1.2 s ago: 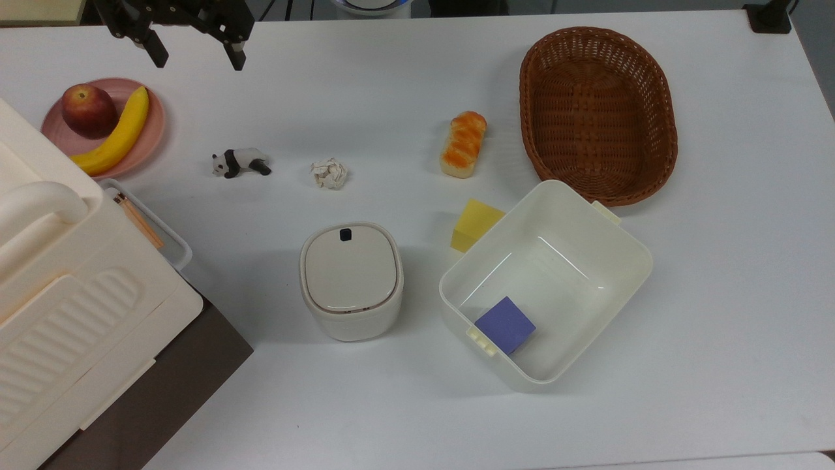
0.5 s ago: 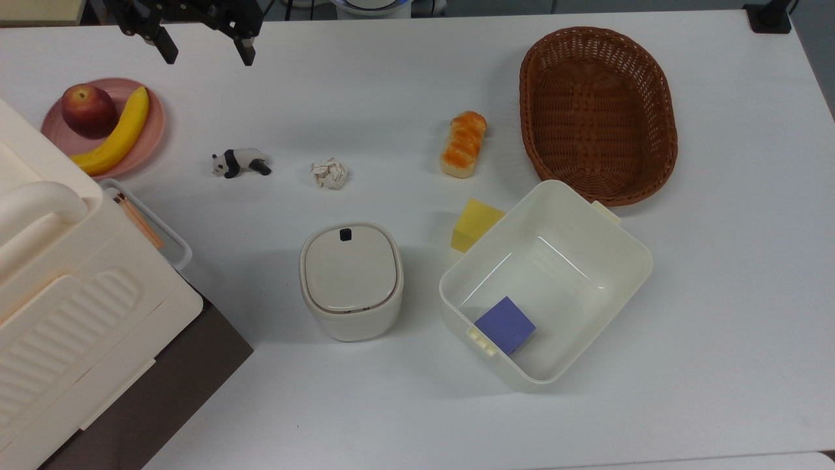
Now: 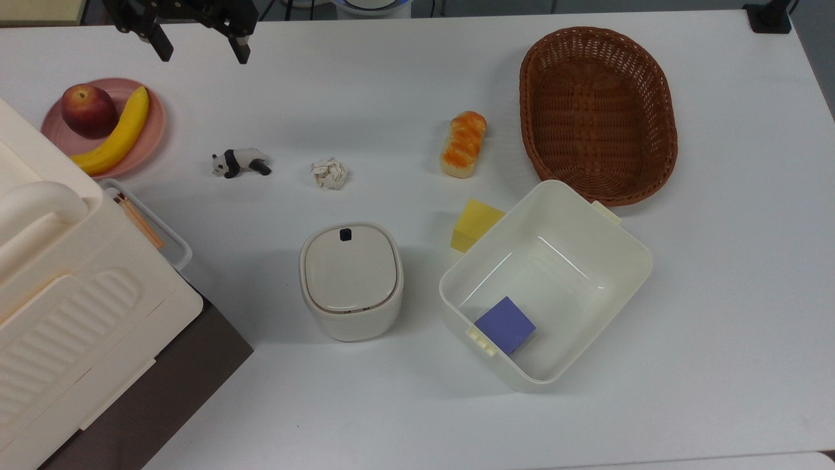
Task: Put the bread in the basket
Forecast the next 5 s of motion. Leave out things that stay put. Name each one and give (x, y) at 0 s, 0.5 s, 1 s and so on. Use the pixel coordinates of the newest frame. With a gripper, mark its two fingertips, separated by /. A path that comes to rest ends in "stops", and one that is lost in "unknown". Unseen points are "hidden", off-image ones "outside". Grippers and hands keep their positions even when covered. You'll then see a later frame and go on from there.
golden bread roll: (463, 144) (463, 144) (463, 144) (463, 144) (463, 144) (463, 144) (463, 144) (472, 144) (458, 132) (499, 109) (542, 124)
gripper: (172, 59)/(243, 60) (163, 56)/(235, 59) (170, 62)/(241, 64) (206, 86)/(274, 85) (254, 108)/(321, 104) (370, 116)/(431, 113) (423, 139)/(478, 142) (438, 161)/(484, 166) (451, 155)/(461, 156) (478, 107)/(486, 108) (537, 126)/(561, 127)

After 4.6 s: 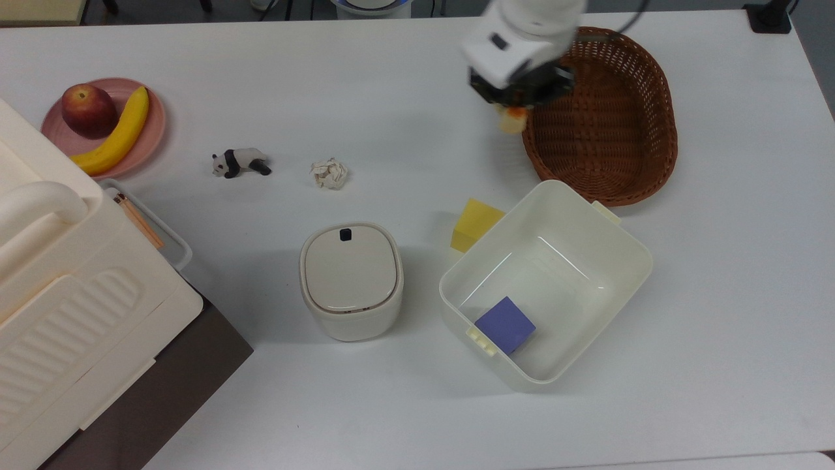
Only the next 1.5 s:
golden bread roll: (517, 102) (552, 133) (630, 151) (630, 151)
gripper: (505, 112)/(514, 113) (540, 123)/(575, 124) (525, 106)/(584, 109) (363, 100)/(430, 108)

